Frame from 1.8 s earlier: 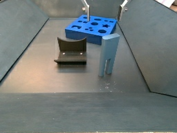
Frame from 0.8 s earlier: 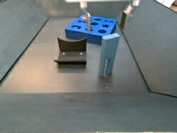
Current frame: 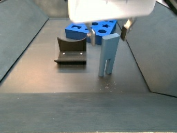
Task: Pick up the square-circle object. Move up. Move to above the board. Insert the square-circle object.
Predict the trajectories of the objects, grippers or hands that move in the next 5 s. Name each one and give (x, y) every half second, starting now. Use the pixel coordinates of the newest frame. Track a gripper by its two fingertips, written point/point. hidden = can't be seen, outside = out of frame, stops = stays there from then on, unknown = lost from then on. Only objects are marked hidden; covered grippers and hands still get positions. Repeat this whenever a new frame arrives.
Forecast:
light blue two-pronged square-circle peg: (109, 54) (109, 54) (109, 54) (110, 54) (111, 53) (113, 40) (118, 21) (120, 5) (113, 1) (107, 0) hidden
gripper: (95, 45)/(121, 40) (97, 51)/(121, 47) (104, 52)/(115, 50) (105, 53)/(116, 51) (106, 53)/(117, 50) (107, 37)/(120, 35) (112, 18)/(127, 15) outside outside outside outside

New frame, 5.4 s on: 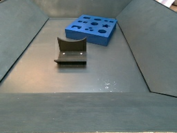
light blue two-pronged square-circle peg: hidden hidden (101, 0) (103, 1) (105, 3) (107, 5) (109, 8) (109, 8) (109, 11) (108, 13) (107, 14)
gripper: outside outside outside outside outside outside/(111, 0) (106, 1)/(112, 1) (106, 2)/(113, 3) (106, 5)/(112, 6) (104, 6)/(109, 8) (104, 9)/(110, 10)

